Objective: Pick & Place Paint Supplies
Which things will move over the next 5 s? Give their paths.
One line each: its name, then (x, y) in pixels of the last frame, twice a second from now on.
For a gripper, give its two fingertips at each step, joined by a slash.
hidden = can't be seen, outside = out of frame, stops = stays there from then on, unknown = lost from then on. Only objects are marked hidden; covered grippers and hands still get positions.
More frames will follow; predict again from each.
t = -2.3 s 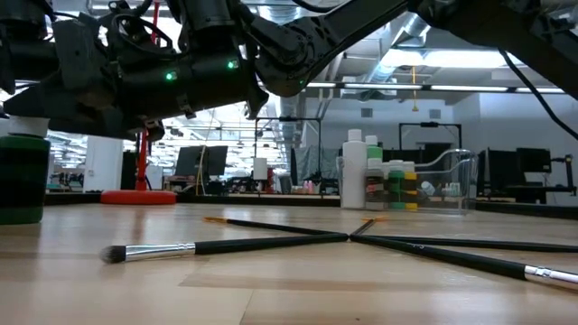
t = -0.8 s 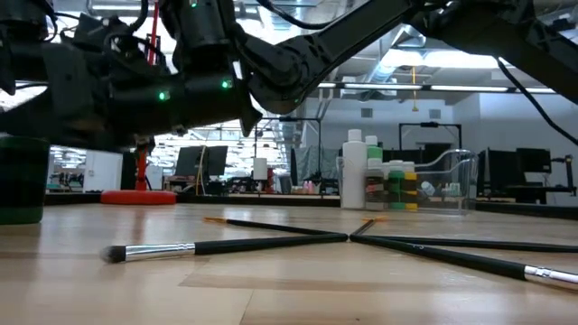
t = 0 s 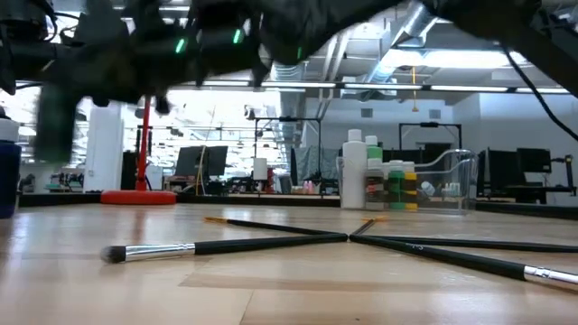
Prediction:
green paint bottle: (57, 117) (240, 25) (385, 99) (390, 127) (395, 156) (397, 177) (394, 183) stops
robot's right gripper: (47, 76)/(61, 86) outside/(224, 7) (366, 80)/(368, 83) (396, 111)/(402, 113) (396, 136)/(403, 137) (387, 160)/(395, 161) (382, 168)/(391, 169) (381, 157)/(394, 159) (375, 97)/(388, 102) (337, 26)/(340, 42) outside

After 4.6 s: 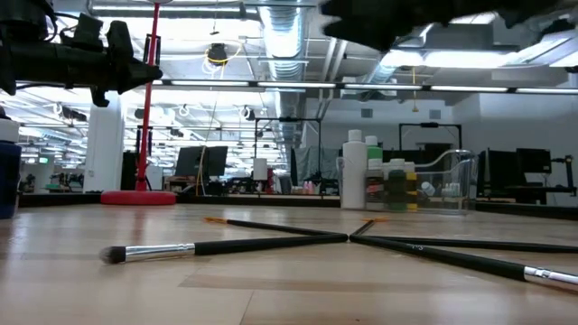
black paint bottle: hidden hidden hidden hidden hidden hidden hidden hidden (54, 113) (287, 28) (411, 93)
robot's right gripper: (320, 12)/(322, 32) outside outside outside outside outside outside outside outside/(22, 5) outside (421, 72)/(425, 75)

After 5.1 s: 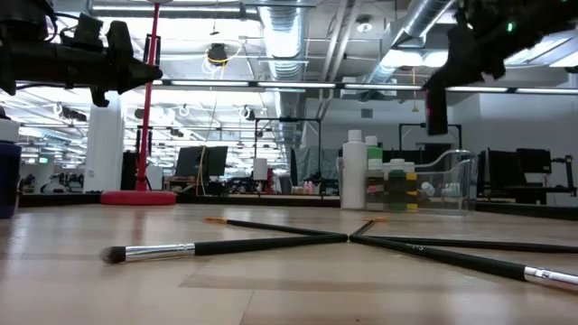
black paint bottle: (436, 107) (428, 132) (415, 156) (402, 173) (396, 182) stops
robot's right gripper: (427, 85)/(432, 87) (423, 117)/(429, 119) (405, 137)/(413, 139) (391, 157)/(399, 157) (387, 161)/(396, 162) (384, 154)/(394, 156) (353, 68)/(362, 79) (241, 1)/(252, 27) outside outside outside

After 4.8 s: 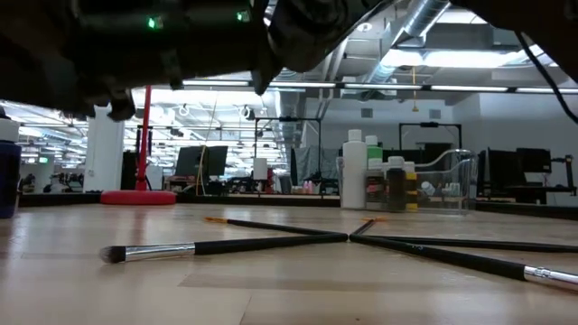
brown paint bottle: hidden hidden hidden (280, 17) (402, 70) (438, 127) (435, 157) (432, 174) (429, 181) (426, 185) (425, 186)
robot's right gripper: outside outside outside outside (397, 52)/(401, 54) (427, 106)/(436, 108) (427, 145)/(438, 147) (422, 160)/(434, 162) (419, 168)/(433, 169) (417, 168)/(435, 169) (407, 132)/(428, 134)

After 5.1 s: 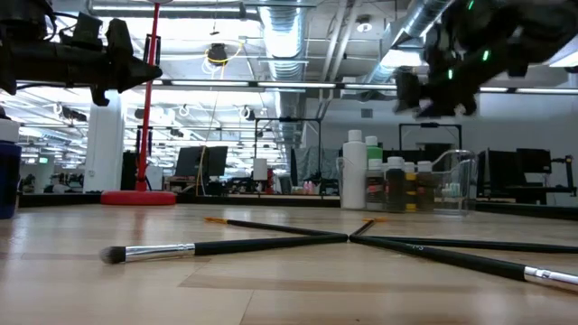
robot's right gripper: (395, 113)/(414, 118) (314, 10)/(322, 32) outside outside outside outside outside outside outside outside outside

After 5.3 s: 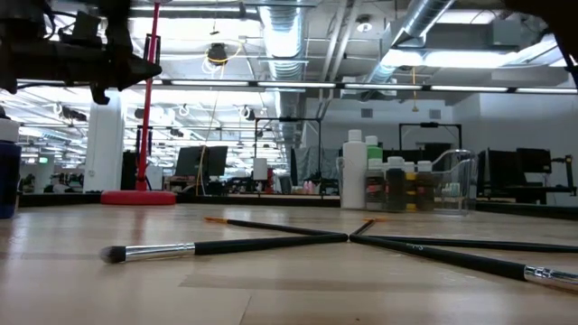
red paint bottle: (114, 4) (308, 27) (404, 75) (423, 143) (423, 157) (423, 171) (424, 185) stops
robot's right gripper: outside outside/(285, 6) (388, 56)/(391, 57) (413, 122)/(422, 122) (412, 153)/(421, 153) (407, 167)/(417, 166) (402, 165)/(419, 164) (392, 122)/(408, 124) (304, 10)/(307, 36) outside outside

